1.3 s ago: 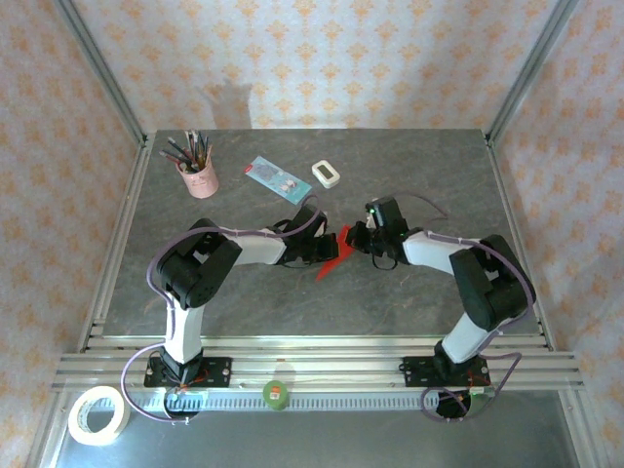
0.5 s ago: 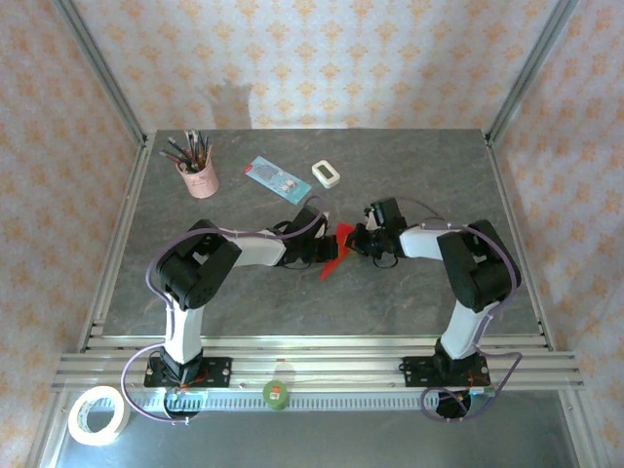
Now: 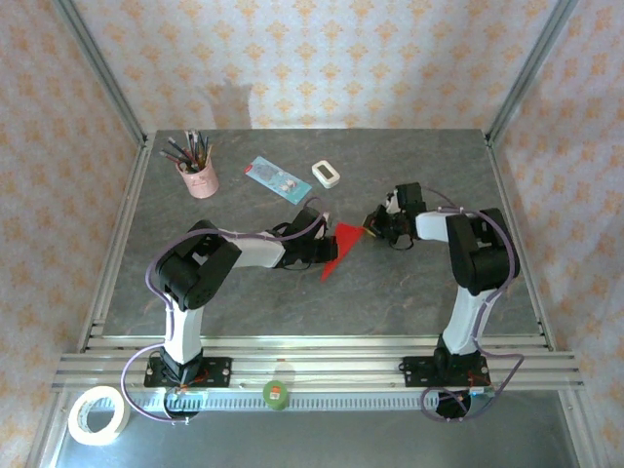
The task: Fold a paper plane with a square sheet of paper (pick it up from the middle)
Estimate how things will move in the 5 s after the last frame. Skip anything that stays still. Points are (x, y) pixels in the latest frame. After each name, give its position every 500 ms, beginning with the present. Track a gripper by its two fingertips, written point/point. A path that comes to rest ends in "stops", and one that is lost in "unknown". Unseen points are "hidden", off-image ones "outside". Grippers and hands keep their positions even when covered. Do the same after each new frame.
red paper plane: (341, 246) (337, 249) (333, 252) (330, 255) (330, 255) (329, 255) (327, 246) (295, 233) (314, 249) stops
robot's left gripper: (334, 254)/(334, 254) (328, 255)/(331, 255) (280, 224)/(299, 220) (238, 223)/(269, 215) (234, 228)/(266, 222) (234, 230)/(266, 223) (236, 232)/(268, 226) (243, 235)/(271, 224) (260, 248)/(283, 235) (289, 253)/(304, 246) (300, 246)/(305, 244)
robot's right gripper: (365, 226)/(365, 227) (374, 221)/(376, 223) (354, 235)/(367, 241) (324, 239)/(349, 250) (331, 247)/(350, 256) (342, 251)/(349, 255) (345, 247)/(345, 247) (311, 225)/(311, 225) (326, 244)/(327, 244) stops

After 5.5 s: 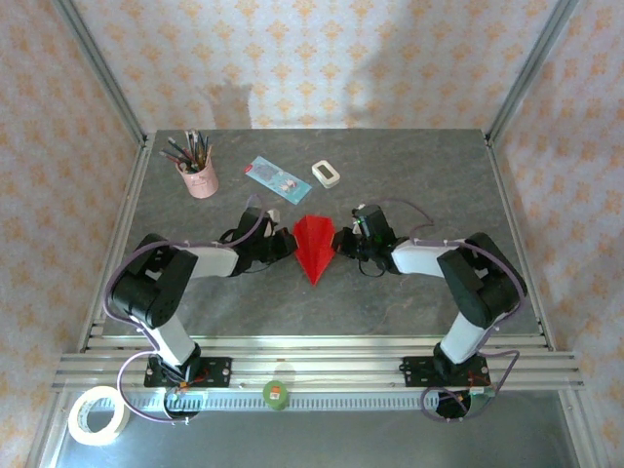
red paper plane: (314, 246) (313, 247) (312, 248) (312, 249) (312, 250) (313, 250) (313, 250) (317, 248) (334, 234) (350, 209) (352, 205)
robot's left gripper: (297, 244)/(297, 244) (295, 245)/(295, 244) (296, 243)/(296, 243) (297, 245)/(298, 244) (298, 245)/(298, 245) (298, 246)/(298, 246) (298, 246)/(298, 246) (296, 248)/(300, 246) (260, 234)/(278, 223) (250, 240)/(271, 228) (250, 242)/(272, 230)
robot's right gripper: (333, 242)/(333, 242) (334, 245)/(336, 246) (320, 240)/(332, 242) (303, 263)/(319, 264) (307, 261)/(317, 261) (309, 262)/(318, 263) (307, 261)/(316, 261) (313, 263)/(316, 264) (337, 242)/(339, 242) (349, 213)/(352, 213) (348, 218)/(356, 217)

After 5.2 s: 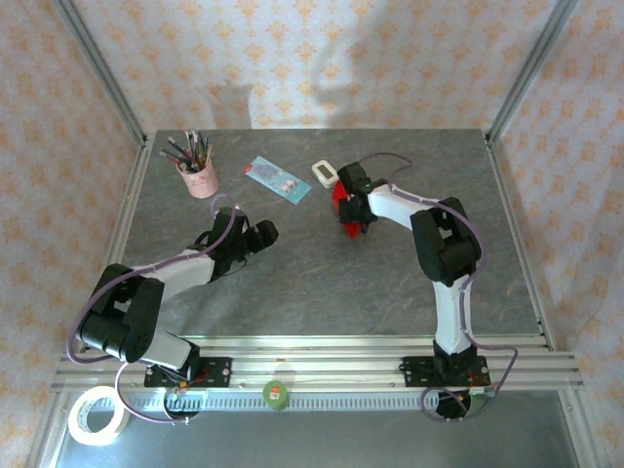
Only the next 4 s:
robot's left gripper: (250, 242)/(272, 231) (250, 243)/(272, 232) (250, 243)/(272, 232) (252, 235)/(274, 224) (250, 219)/(273, 207) (213, 191)/(242, 175) (160, 230)/(191, 210) (165, 230)/(199, 217) (174, 223)/(208, 215)
robot's right gripper: (347, 217)/(358, 217) (347, 217)/(362, 216) (355, 226)/(370, 225) (354, 227)/(369, 224) (354, 220)/(372, 217) (382, 183)/(415, 187) (448, 211)/(479, 230) (436, 211)/(468, 226) (428, 213)/(461, 224)

